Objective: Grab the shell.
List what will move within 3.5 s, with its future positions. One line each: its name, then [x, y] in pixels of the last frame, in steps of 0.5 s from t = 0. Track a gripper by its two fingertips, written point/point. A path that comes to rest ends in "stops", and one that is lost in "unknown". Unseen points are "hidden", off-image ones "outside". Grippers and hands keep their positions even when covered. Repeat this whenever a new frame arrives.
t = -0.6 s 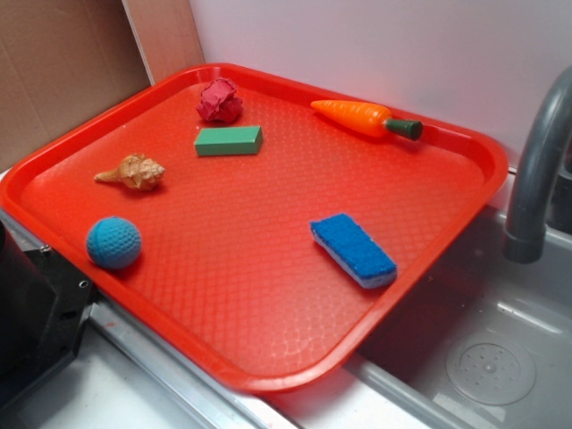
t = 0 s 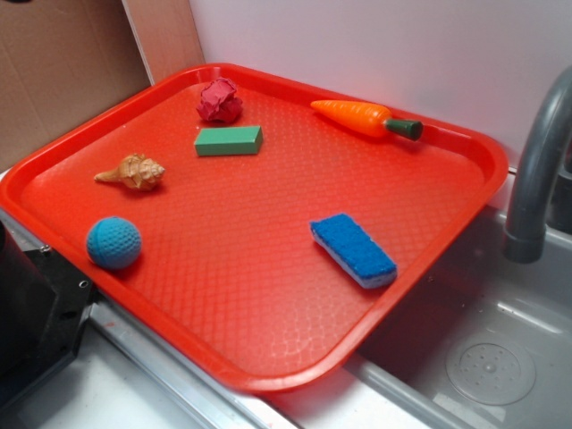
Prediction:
tan conch shell: [134, 173] [134, 173] [134, 173] [134, 173] [134, 173] [107, 131] [80, 90] [59, 56]
robot's right gripper: outside outside [75, 25]/[78, 45] [132, 99]/[127, 134] [153, 146]/[144, 182] [148, 183]/[141, 211] [121, 159]/[121, 182] [83, 23]/[114, 35]

